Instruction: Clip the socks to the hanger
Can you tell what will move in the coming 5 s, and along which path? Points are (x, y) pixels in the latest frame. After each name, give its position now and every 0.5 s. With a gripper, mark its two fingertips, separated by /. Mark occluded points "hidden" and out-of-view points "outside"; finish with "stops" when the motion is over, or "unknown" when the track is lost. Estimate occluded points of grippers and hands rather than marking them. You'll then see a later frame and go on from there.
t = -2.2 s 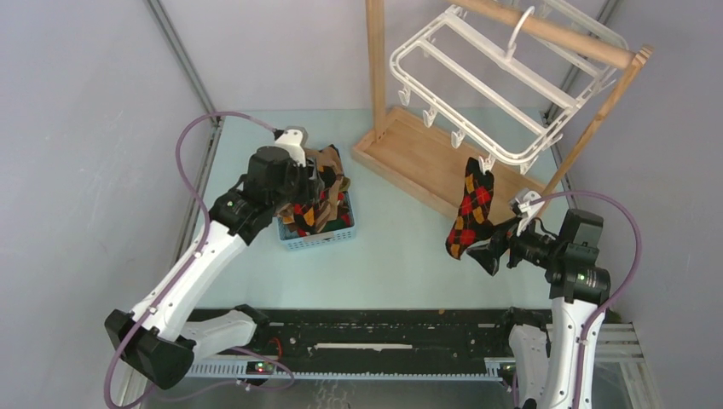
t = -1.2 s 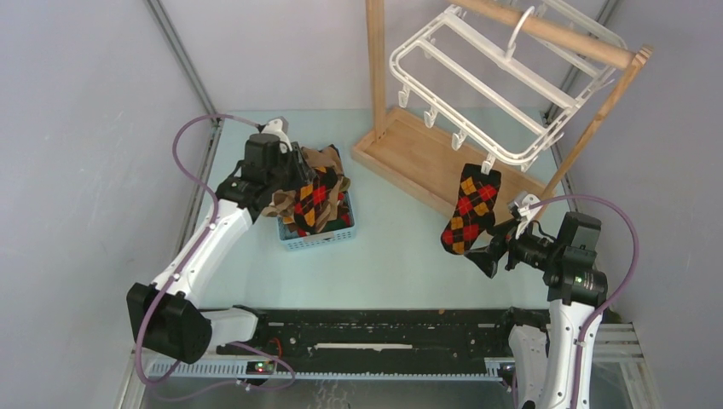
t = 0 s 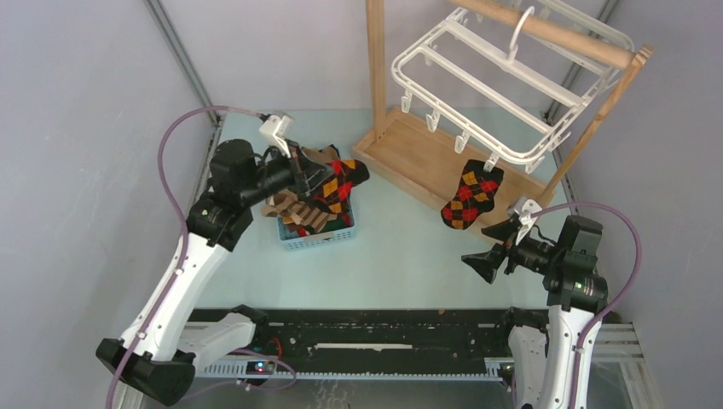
black, red and orange argyle sock: (338, 186) (383, 188) (411, 183) (423, 186) (423, 190) (425, 202) (419, 227) (413, 232) (412, 232) (393, 238) (382, 241)
brown striped sock: (295, 209) (305, 208) (302, 202) (300, 200) (300, 200) (296, 193) (292, 187) (290, 187) stops
robot's left gripper: (333, 168)/(333, 168) (381, 169)/(381, 169) (415, 162)/(415, 162) (415, 169)/(415, 169) (418, 173)/(418, 173) (401, 180)/(409, 179) (372, 208)/(382, 223) (389, 226)/(393, 255) (415, 241)/(414, 254) (404, 239)/(404, 239) (392, 235)/(392, 235)
robot's right gripper: (463, 255)/(481, 231) (457, 268)/(468, 237) (441, 273)/(448, 240) (423, 235)/(437, 207) (420, 208)/(424, 201) (429, 205)/(429, 205) (423, 215)/(423, 215) (416, 224)/(416, 224) (413, 224)/(413, 224) (425, 191)/(438, 179) (421, 239)/(428, 206)

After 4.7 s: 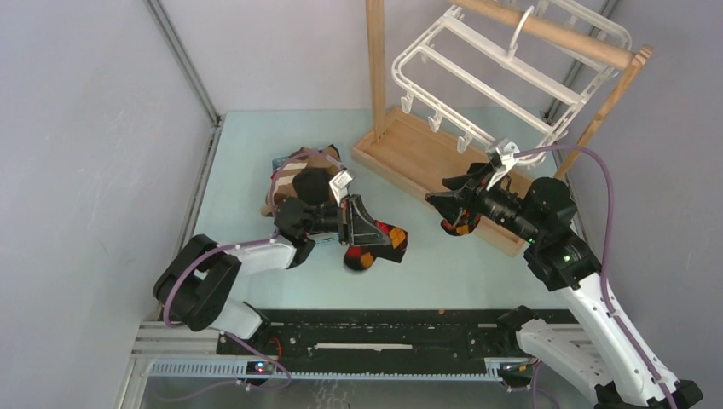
black, red and orange argyle sock: (376, 245) (387, 237) (399, 229) (401, 233) (405, 232) (428, 243) (441, 252) (439, 245) (437, 241) (436, 238) (419, 241)
black, red and orange argyle sock: (469, 201) (482, 201) (495, 200) (503, 201) (506, 200) (502, 199) stops
robot's left gripper: (392, 239)/(392, 239) (394, 220)/(394, 220) (408, 219)/(408, 219) (413, 222)/(413, 222) (415, 223)/(415, 223) (398, 203)/(390, 203) (365, 184)/(373, 226) (410, 190)/(418, 229) (426, 200)/(428, 223) (429, 211)/(429, 211) (415, 213)/(415, 213)
robot's right gripper: (426, 196)/(442, 182) (427, 267)/(426, 228) (420, 258)/(418, 229) (416, 245)/(416, 223) (416, 234)/(416, 234) (432, 223)/(432, 223) (444, 222)/(444, 222) (446, 221)/(446, 221) (448, 217)/(448, 217) (450, 213)/(450, 213) (459, 217)/(464, 205)

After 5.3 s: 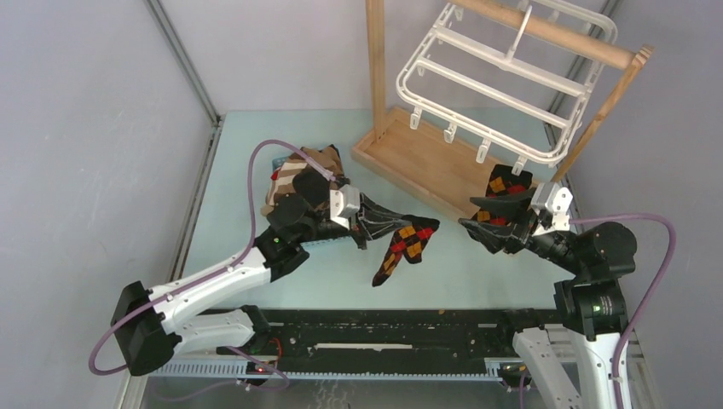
black, red and orange argyle sock: (406, 245) (406, 243) (407, 237) (409, 233) (414, 228) (419, 227) (423, 225) stops
black, red and orange argyle sock: (500, 200) (498, 201) (495, 206) (504, 207) (515, 209) (521, 197) stops
robot's left gripper: (411, 220)/(411, 220) (412, 222)/(412, 222) (417, 215)/(417, 215) (420, 208)/(420, 208) (425, 204)/(425, 204) (429, 202)/(429, 202) (431, 200)/(431, 200) stops
robot's right gripper: (461, 217)/(471, 198) (469, 207)/(486, 188) (469, 187)/(487, 171) (472, 164)/(495, 148) (471, 157)/(497, 142) (480, 160)/(508, 142) (483, 162)/(507, 141) (488, 157)/(512, 138) (493, 152)/(515, 137) (497, 149)/(516, 136) (500, 147)/(517, 137)

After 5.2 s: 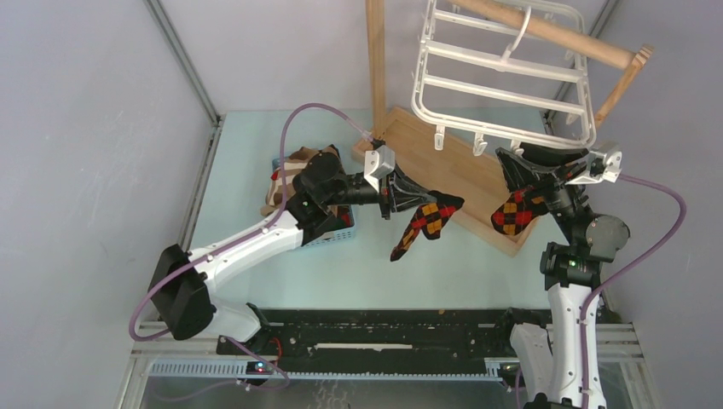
black, red and orange argyle sock: (427, 220) (430, 220) (441, 215) (450, 210) (458, 204) stops
black, red and orange argyle sock: (524, 199) (522, 200) (518, 201) (515, 203) (514, 204) (514, 206) stops
robot's left gripper: (437, 197)/(437, 197) (437, 197)/(437, 197) (441, 193)/(441, 193) (461, 190)/(461, 190) (473, 178)/(473, 178) (477, 178)/(477, 178) stops
robot's right gripper: (500, 147)/(516, 137) (502, 144)/(510, 140) (501, 145)/(505, 142) (498, 145)/(502, 144) (496, 147)/(499, 146) stops

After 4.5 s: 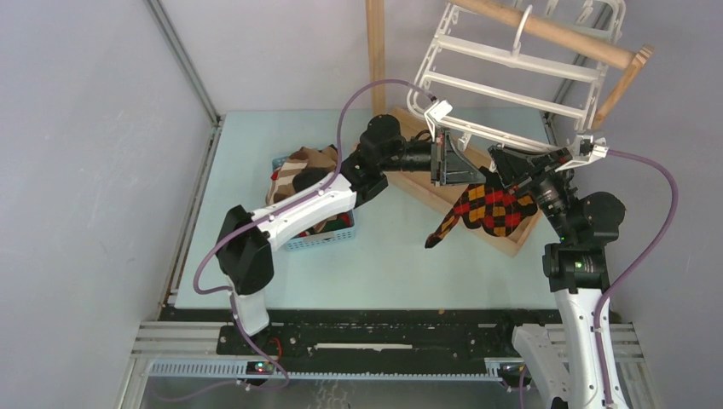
robot's left gripper: (485, 176)/(485, 176) (482, 176)/(482, 176) (477, 170)/(477, 170) (464, 173)/(464, 173) (468, 167)/(468, 167) (470, 166)/(470, 166) (475, 162)/(475, 162) (471, 169)/(471, 169) (469, 175)/(469, 175) (474, 171)/(474, 171) (473, 166)/(473, 166)

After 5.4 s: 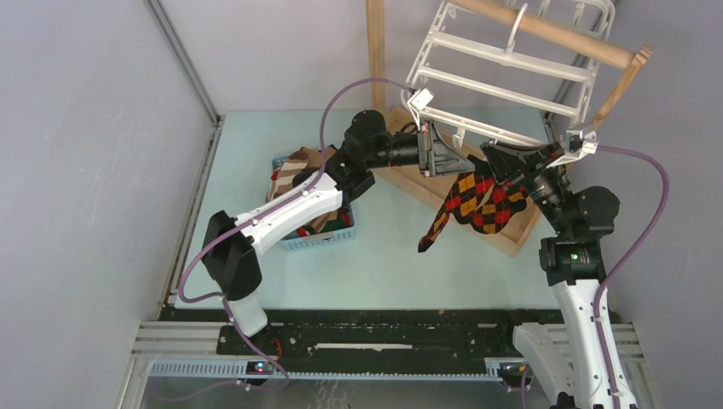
black, red and orange argyle sock: (456, 200) (453, 203) (448, 202) (444, 182) (435, 188) (429, 180) (427, 181) stops
black, red and orange argyle sock: (502, 201) (503, 201) (505, 200) (503, 200) (492, 201) (493, 197) (495, 194) (499, 196) (500, 199) (517, 197) (516, 192)
robot's left gripper: (474, 164)/(474, 164) (463, 175)/(463, 175) (461, 172)/(461, 172) (454, 158)/(454, 158) (445, 156)/(445, 156) (437, 155)/(437, 155) (436, 154)/(436, 154) (434, 157)/(434, 157) (436, 156)/(436, 156) (438, 160)/(438, 160) (439, 162)/(439, 162)
robot's right gripper: (483, 144)/(486, 143) (476, 150)/(484, 146) (480, 159)/(497, 150) (481, 178)/(497, 166) (473, 191)/(490, 171) (466, 192)/(487, 168) (473, 174)/(497, 156) (465, 171)/(489, 151) (468, 156)/(494, 140) (470, 150)/(496, 136) (485, 157)/(513, 141)

